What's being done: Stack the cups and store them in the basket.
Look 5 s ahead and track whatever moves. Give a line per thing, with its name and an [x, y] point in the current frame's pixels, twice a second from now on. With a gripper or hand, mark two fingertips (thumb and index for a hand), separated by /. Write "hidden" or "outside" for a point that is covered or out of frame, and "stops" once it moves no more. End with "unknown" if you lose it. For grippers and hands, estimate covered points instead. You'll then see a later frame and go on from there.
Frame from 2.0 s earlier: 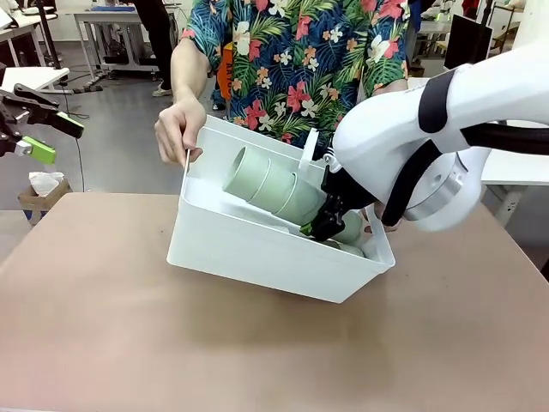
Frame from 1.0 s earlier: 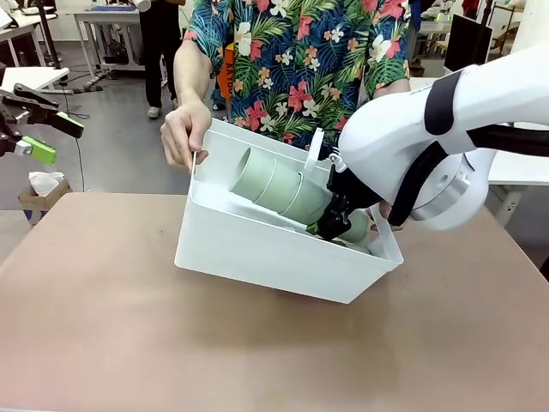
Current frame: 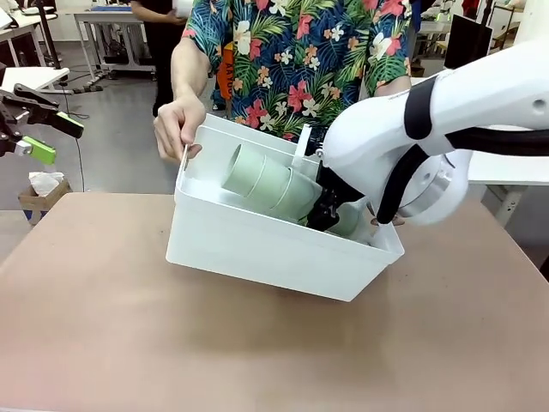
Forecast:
stack of green cups: [288, 194] [285, 198] [282, 202] [280, 200] [285, 201] [293, 198] [298, 192] [298, 191] [298, 187] [297, 177] [296, 155]
white plastic basket: [279, 209] [277, 211] [274, 212] [272, 209] [275, 202] [279, 196] [282, 189] [282, 187] [282, 183] [283, 174] [285, 154]
hand on the left: [187, 142]/[181, 160] [186, 146]/[180, 163] [185, 150]/[179, 165] [184, 146]/[178, 162] [183, 141]/[177, 157] [180, 140]/[174, 155] [178, 145]/[173, 159] [179, 143]/[173, 158] [180, 139]/[174, 154] [184, 130]/[178, 145] [193, 111]/[188, 125]
hand on the right: [383, 209]/[391, 225] [380, 211]/[388, 226] [377, 212]/[384, 227] [375, 210]/[381, 221] [379, 198]/[384, 208] [383, 180]/[388, 190] [385, 160]/[391, 171] [386, 159]/[392, 170] [384, 154]/[390, 165] [382, 143]/[388, 155] [378, 123]/[384, 134]
robot's right gripper: [308, 198]/[299, 226] [300, 199]/[292, 228] [298, 194]/[288, 226] [304, 171]/[293, 200] [381, 128]/[369, 154] [446, 124]/[440, 151] [451, 127]/[448, 155] stops

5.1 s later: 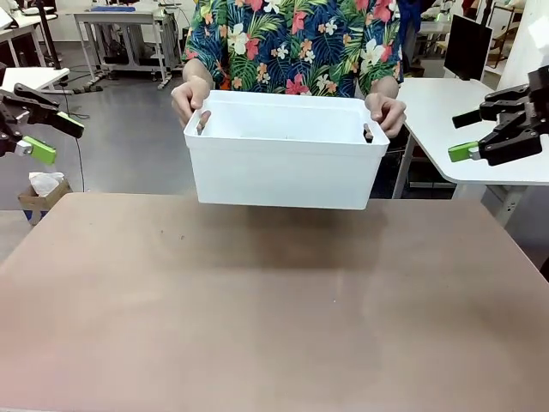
stack of green cups: [296, 150] hidden hidden hidden [324, 113] [367, 100] [420, 77] hidden hidden hidden hidden
white plastic basket: [285, 149] [285, 133] [287, 130] [307, 127] [330, 121] [369, 106] [409, 84] [436, 71] [445, 75] [465, 85] [477, 96]
hand on the left: [196, 106]/[190, 121] [208, 95]/[202, 107] [215, 98]/[211, 111] [236, 100]/[236, 114] [270, 99]/[274, 114] [332, 89]/[336, 103] [395, 70]/[397, 82] [443, 61]/[444, 71] [463, 64]/[463, 73] [488, 77]/[487, 86] [503, 88]/[501, 98]
hand on the right: [377, 118]/[383, 130] [365, 105]/[371, 114] [358, 102]/[365, 111] [368, 95]/[376, 101] [382, 85]/[390, 87] [402, 70]/[409, 72] [428, 51]/[435, 52] [426, 38]/[433, 39] [428, 44]/[435, 45] [447, 55]/[454, 56] [458, 65]/[466, 67]

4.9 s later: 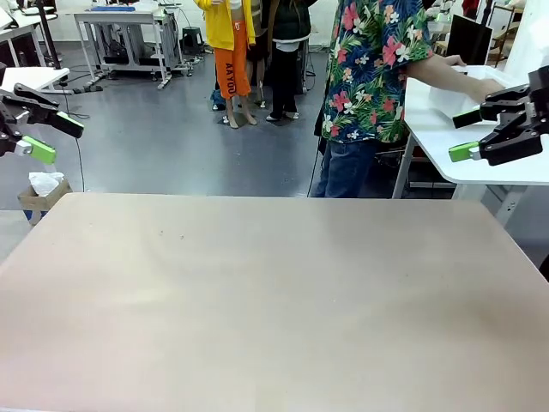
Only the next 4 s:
hand on the left: [504, 88]/[502, 97] [502, 91]/[500, 101] [498, 92]/[496, 103] [468, 110]/[461, 131] [400, 138]/[395, 151] [360, 154]/[355, 162] [360, 152]/[355, 162] stops
hand on the right: [458, 64]/[466, 65] [460, 70]/[468, 72] [458, 71]/[467, 74] [414, 71]/[422, 74] outside outside outside outside outside

